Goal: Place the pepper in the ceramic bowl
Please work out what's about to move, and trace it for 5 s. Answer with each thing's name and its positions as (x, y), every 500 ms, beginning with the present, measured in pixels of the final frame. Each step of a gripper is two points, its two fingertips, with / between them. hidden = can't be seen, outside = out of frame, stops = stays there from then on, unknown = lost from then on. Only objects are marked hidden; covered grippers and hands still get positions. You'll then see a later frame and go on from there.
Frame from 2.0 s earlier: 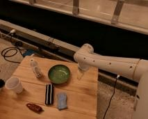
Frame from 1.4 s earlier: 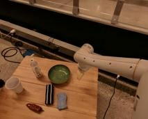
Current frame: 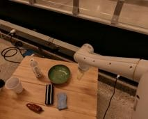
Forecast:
robot's right gripper: (78, 79)/(88, 68) (75, 78)/(83, 66) (59, 77)/(66, 64) (57, 77)/(64, 64) (56, 81)/(61, 67) (53, 87)/(58, 72) (53, 94)/(58, 78) (51, 101)/(54, 85) (51, 101)/(53, 85) (43, 105)/(46, 88) (38, 104)/(41, 87)

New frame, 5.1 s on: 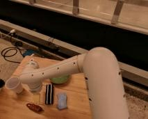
dark red pepper: (35, 108) (35, 108) (35, 108) (35, 108) (35, 108) (34, 106) (34, 104) (35, 101) (38, 92) (44, 81) (48, 75)
robot's right gripper: (37, 105)/(39, 88) (37, 105)/(39, 88) (32, 112)/(34, 94) (31, 115)/(33, 96) (30, 115)/(33, 97) (31, 114)/(33, 100) (32, 108)/(32, 105) (32, 104)/(32, 103) (35, 94)/(36, 92) (43, 82)/(43, 81) (47, 76)/(47, 75)

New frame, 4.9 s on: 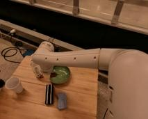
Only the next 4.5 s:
dark red pepper: (48, 75) (51, 74) (55, 72) (59, 69) (58, 69) (56, 69) stops
robot's right gripper: (47, 76)/(47, 75) (47, 75)/(47, 74) (55, 68)/(55, 67) (58, 70)/(58, 70) (56, 70)/(56, 69) (55, 70)/(55, 69) (55, 70)/(55, 69) (55, 70)/(55, 69) (54, 73)/(55, 66) (54, 75)/(56, 64)

